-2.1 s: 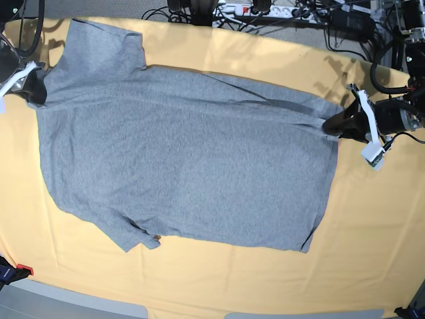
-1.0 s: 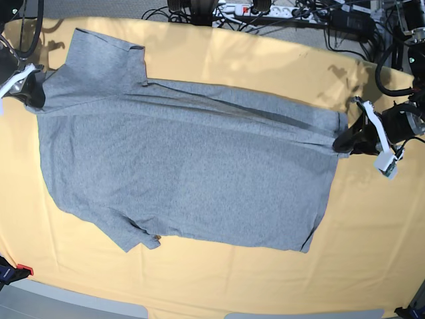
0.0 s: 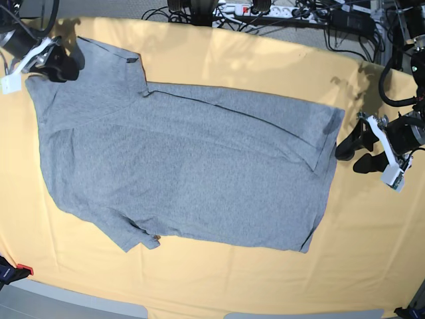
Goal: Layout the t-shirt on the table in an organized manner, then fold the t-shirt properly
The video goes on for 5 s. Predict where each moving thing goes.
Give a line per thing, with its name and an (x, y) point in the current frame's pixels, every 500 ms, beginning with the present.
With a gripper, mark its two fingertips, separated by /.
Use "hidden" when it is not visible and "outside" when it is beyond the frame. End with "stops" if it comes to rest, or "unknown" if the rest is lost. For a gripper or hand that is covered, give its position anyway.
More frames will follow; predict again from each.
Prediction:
grey t-shirt: (179, 158) (179, 158) (180, 158) (180, 160) (182, 161) (183, 163) stops
robot's left gripper: (356, 167)/(339, 154) (356, 167)/(339, 154) (355, 167)/(339, 154) (355, 167)/(339, 154) (355, 167)/(338, 154) (356, 165)/(339, 152) (357, 165)/(341, 152) (376, 174)/(358, 164) (370, 172)/(352, 159) (379, 170)/(361, 159) (381, 170)/(363, 160)
robot's right gripper: (75, 79)/(65, 82) (84, 62)/(68, 63) (95, 63)/(87, 63) (81, 86)/(80, 86) (101, 142)/(100, 143) (96, 166)/(95, 167) (81, 166)/(79, 167) (77, 170)/(70, 171) (71, 182)/(47, 188) (28, 112)/(8, 110) (48, 89)/(37, 84)

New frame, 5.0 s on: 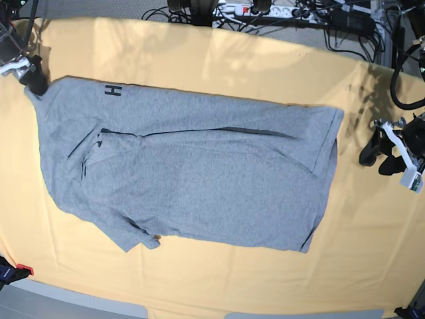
robot's left gripper: (381, 170)/(363, 160) (381, 170)/(363, 160) (380, 170)/(362, 161) (381, 171)/(362, 161) (399, 157)/(381, 154) (376, 126)/(359, 128) (340, 122)/(323, 119) (337, 122)/(321, 119) (338, 118)/(322, 112) (335, 119)/(319, 116) (330, 117)/(329, 117)
robot's right gripper: (48, 89)/(37, 84) (42, 89)/(33, 86) (38, 95)/(28, 90) (49, 98)/(47, 97) (44, 97)/(42, 96) (39, 97)/(37, 97) stops

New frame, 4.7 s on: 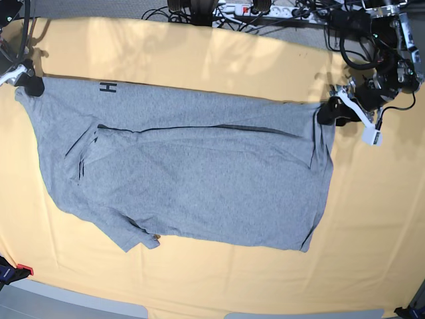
grey t-shirt: (180, 164) (179, 160) (179, 156) (179, 146) (183, 133) (184, 128) (184, 121) stops
robot's left gripper: (331, 118)/(321, 116) (340, 122)/(339, 121) (334, 111)/(333, 110) (333, 96)/(332, 95) (350, 90)/(349, 89) (351, 88)/(350, 87) (353, 75)/(352, 74) (357, 81)/(346, 69) (420, 138)/(406, 127) (422, 164)/(406, 162) (417, 169)/(399, 166)
robot's right gripper: (38, 97)/(37, 97) (31, 99)/(29, 98) (34, 86)/(32, 86) (35, 76)/(34, 76) (36, 60)/(35, 60) (38, 54)/(37, 54) (39, 47)/(37, 47) (42, 52)/(32, 53) (5, 66)/outside outside outside

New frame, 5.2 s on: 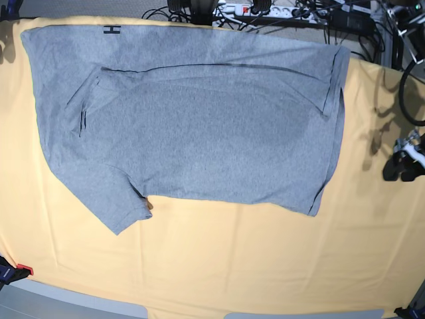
grey t-shirt: (184, 118) (184, 118) (184, 118) (184, 118) (184, 118) (184, 118) (184, 118) (184, 118) (184, 120) (185, 130) (185, 138)
robot's left gripper: (403, 177)/(386, 175) (352, 205)/(339, 206) (318, 199)/(306, 202) (286, 190)/(281, 190) (289, 200)/(288, 200) (289, 200)/(288, 199) (289, 199)/(288, 199) (289, 199)/(288, 199) (289, 200)/(288, 200) (292, 225)/(292, 225) (292, 234)/(291, 234)
robot's right gripper: outside outside outside outside outside (42, 162)/(31, 164) (60, 177)/(48, 173) (69, 177)/(58, 173) (65, 176)/(64, 176) (57, 203)/(56, 203) (60, 206)/(59, 206)

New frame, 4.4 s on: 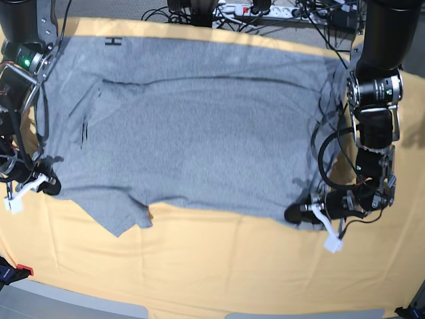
grey t-shirt: (185, 128) (185, 136) (185, 144) (185, 145) (184, 140) (182, 133) (182, 126) stops
robot's left gripper: (291, 217)/(291, 217) (296, 241)/(295, 241) (275, 207)/(274, 207) (289, 224)/(289, 224) (292, 212)/(292, 212) (300, 184)/(299, 184) (308, 166)/(308, 166) (309, 150)/(309, 150) (312, 147)/(302, 141) stops
robot's right gripper: (59, 197)/(57, 197) (57, 211)/(56, 211) (67, 186)/(66, 185) (60, 172)/(59, 172) (56, 171)/(55, 171) (55, 167)/(54, 167) (52, 164)/(50, 164) (53, 160)/(52, 160) (47, 173)/(34, 174) (78, 197)/(64, 197) (88, 194)/(69, 193)

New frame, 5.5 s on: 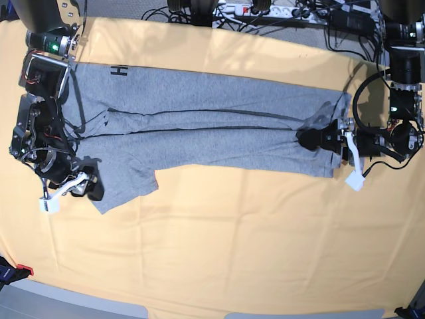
robot's left gripper: (312, 148)/(303, 141) (312, 148)/(303, 141) (312, 148)/(303, 141) (313, 148)/(303, 142) (313, 148)/(303, 142) (320, 152)/(309, 145) (335, 166)/(325, 159) (401, 203)/(391, 200) (418, 201)/(408, 199) (407, 180)/(397, 178) (364, 142)/(354, 141)
robot's right gripper: (109, 189)/(94, 188) (109, 196)/(107, 196) (116, 199)/(115, 199) (115, 157)/(113, 158) (94, 125)/(92, 127) (99, 101)/(98, 103) (89, 97)/(87, 98) (74, 97)/(65, 104) (46, 114)/(36, 118) (84, 112)/(83, 113) (94, 101)/(93, 101)

